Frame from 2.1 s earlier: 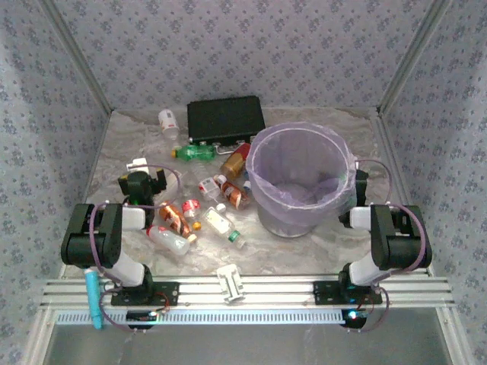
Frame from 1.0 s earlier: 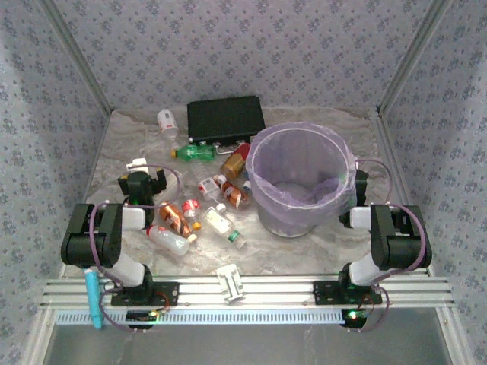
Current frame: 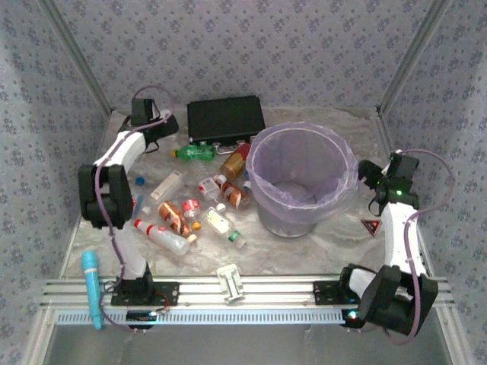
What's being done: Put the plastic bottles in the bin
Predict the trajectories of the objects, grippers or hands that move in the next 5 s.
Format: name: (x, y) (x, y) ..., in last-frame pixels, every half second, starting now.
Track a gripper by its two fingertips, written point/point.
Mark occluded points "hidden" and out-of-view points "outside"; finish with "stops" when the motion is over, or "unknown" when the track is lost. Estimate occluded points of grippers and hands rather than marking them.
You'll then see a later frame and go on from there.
clear bottle with white label: (168, 126) (168, 126) (166, 123) (163, 113) (201, 122) (214, 123) (227, 115) (280, 109) (302, 149) (298, 181) (296, 189)
robot's left gripper: (148, 133)/(170, 125) (162, 144)/(180, 134) (164, 146)/(176, 140) (153, 129)/(166, 123) (195, 147)/(207, 148) (206, 146)/(218, 148) (193, 148)/(216, 150) (120, 188)/(148, 176) (113, 200)/(140, 187) (111, 200)/(138, 187) (106, 196)/(134, 184)
robot's right gripper: (363, 168)/(387, 183) (369, 162)/(393, 179) (361, 147)/(385, 160) (298, 130)/(319, 130) (211, 114)/(233, 111) (203, 113)/(218, 114) (214, 95)/(226, 96) (274, 96)/(292, 93) (292, 139)/(310, 135) (284, 177)/(300, 172) (280, 186)/(296, 183)

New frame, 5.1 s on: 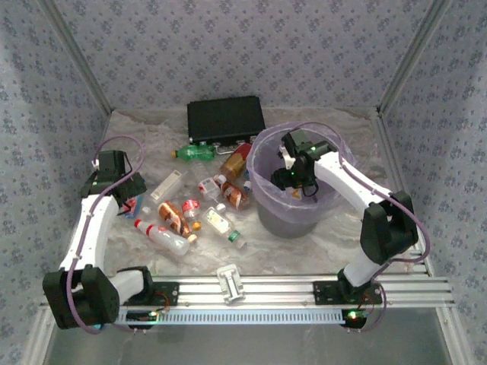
blue-capped bottle with red flower label: (134, 198) (134, 198) (134, 198) (132, 196) (135, 181) (153, 154) (194, 136) (204, 128) (209, 122) (233, 134) (269, 156)
robot's left gripper: (105, 198)/(134, 186) (112, 204)/(139, 195) (118, 198)/(144, 191) (122, 197)/(141, 192) (124, 183)/(139, 178) (140, 148)/(151, 139) (190, 132)/(197, 123) (204, 123)/(209, 114) (201, 127)/(210, 111) (176, 137)/(187, 121) (169, 157)/(187, 142)
robot's right gripper: (278, 187)/(297, 183) (278, 172)/(303, 168) (275, 152)/(300, 146) (276, 150)/(301, 144) (275, 149)/(299, 143) (250, 146)/(271, 135) (206, 151)/(225, 135) (199, 148)/(215, 137) (202, 142)/(213, 135) (228, 129)/(240, 123) (288, 148)/(303, 144)

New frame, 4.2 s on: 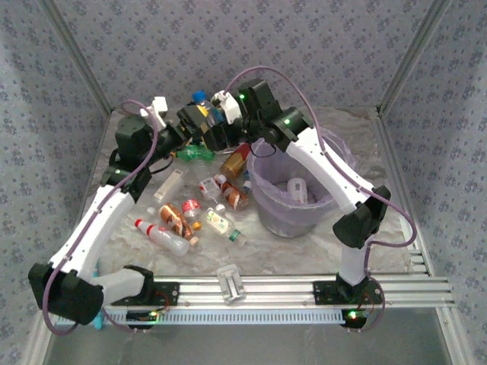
blue-capped bottle with red flower label: (212, 120) (248, 143) (284, 165) (296, 179) (293, 188) hidden hidden hidden hidden hidden hidden
clear bottle with red cap: (164, 237) (164, 237) (164, 237) (164, 237) (164, 237) (164, 237) (164, 237) (164, 237) (164, 237) (163, 237) (161, 227)
robot's left gripper: (195, 127)/(205, 112) (174, 147)/(188, 131) (167, 164)/(186, 150) (165, 173)/(185, 159) (165, 177)/(185, 163) (165, 179)/(186, 165) (160, 195)/(182, 178) (158, 235)/(177, 212) (169, 261)/(186, 238) (175, 257)/(186, 239) (174, 254)/(182, 240)
robot's right gripper: (205, 139)/(216, 132) (253, 129)/(267, 124) (290, 169)/(305, 165) (286, 197)/(300, 195) (278, 205)/(291, 204) (273, 206)/(294, 205) (279, 187)/(304, 185) (292, 151)/(317, 150) (297, 139)/(322, 138) (303, 141)/(329, 140) (303, 142)/(329, 140)

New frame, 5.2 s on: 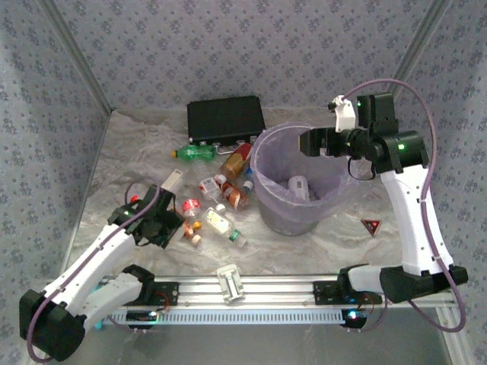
clear bottle with red cap: (159, 220) (198, 157) (224, 119) (231, 118) (239, 116) (256, 110) (296, 132) (297, 175) (295, 190) (294, 193) (293, 195)
robot's left gripper: (171, 238)/(181, 224) (199, 169)/(209, 162) (237, 145)/(243, 143) (242, 147)/(247, 146) (239, 147)/(248, 147) (219, 164)/(236, 162) (176, 208)/(194, 193) (170, 220)/(188, 202) (171, 227)/(188, 208) (175, 234)/(192, 216) (184, 243)/(200, 226)
robot's right gripper: (303, 142)/(328, 140) (284, 128)/(304, 126) (242, 108)/(259, 107) (228, 108)/(240, 110) (228, 111)/(234, 112) (246, 98)/(252, 99) (291, 122)/(299, 122) (288, 176)/(298, 175) (284, 191)/(295, 189) (276, 192)/(297, 191) (276, 181)/(300, 179)

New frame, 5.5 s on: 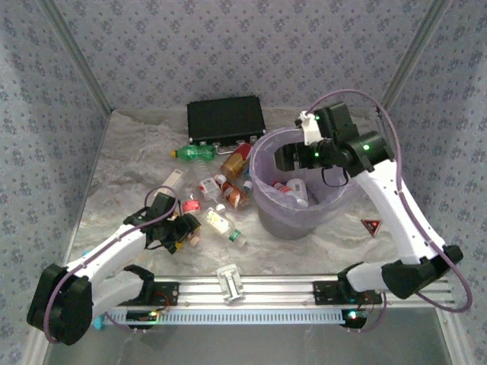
brown bottle with cream cap: (178, 224) (176, 225) (175, 226) (187, 201) (204, 168) (220, 135) (233, 131) (242, 124) (269, 126) (302, 156) (303, 185)
robot's left gripper: (183, 243)/(197, 228) (183, 243)/(195, 232) (183, 244)/(192, 235) (180, 237)/(188, 231) (192, 184)/(199, 180) (228, 154)/(232, 153) (241, 149)/(245, 149) (239, 148)/(248, 149) (232, 155)/(244, 157) (239, 165)/(254, 166) (242, 166)/(257, 167)
robot's right gripper: (279, 159)/(303, 155) (285, 148)/(310, 145) (288, 144)/(313, 142) (292, 141)/(319, 138) (282, 140)/(307, 136) (237, 128)/(253, 123) (219, 128)/(229, 125) (221, 125)/(229, 122) (260, 108)/(271, 108) (289, 155)/(305, 154) (291, 187)/(306, 184)

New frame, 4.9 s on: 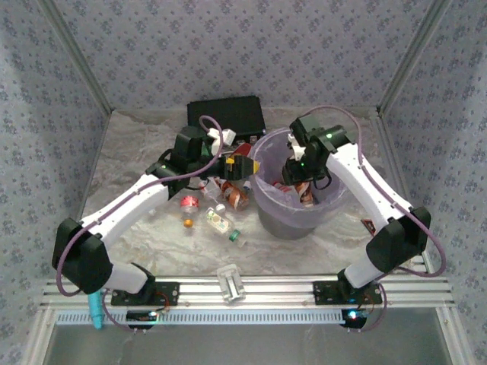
brown bottle with cream cap: (302, 185) (306, 187) (309, 190) (313, 190) stops
square clear bottle with cream label: (169, 189) (169, 189) (169, 189) (169, 189) (169, 189) (166, 187) (163, 185) (164, 171) (166, 156) (200, 141) (224, 144)
robot's left gripper: (241, 166)/(257, 167) (242, 167)/(257, 167) (241, 167)/(257, 167) (227, 166)/(247, 168) (154, 181)/(182, 174) (142, 201)/(169, 193) (152, 203)/(173, 197) (155, 200)/(170, 195) (154, 186)/(168, 181) (193, 164)/(206, 163) (215, 160)/(227, 162)
robot's right gripper: (290, 181)/(305, 178) (288, 193)/(308, 190) (288, 187)/(311, 183) (285, 167)/(309, 164) (283, 147)/(307, 143) (299, 133)/(323, 132) (301, 136)/(324, 135) (300, 138)/(324, 137) (295, 135)/(317, 135) (257, 114)/(281, 113) (219, 114)/(243, 113)

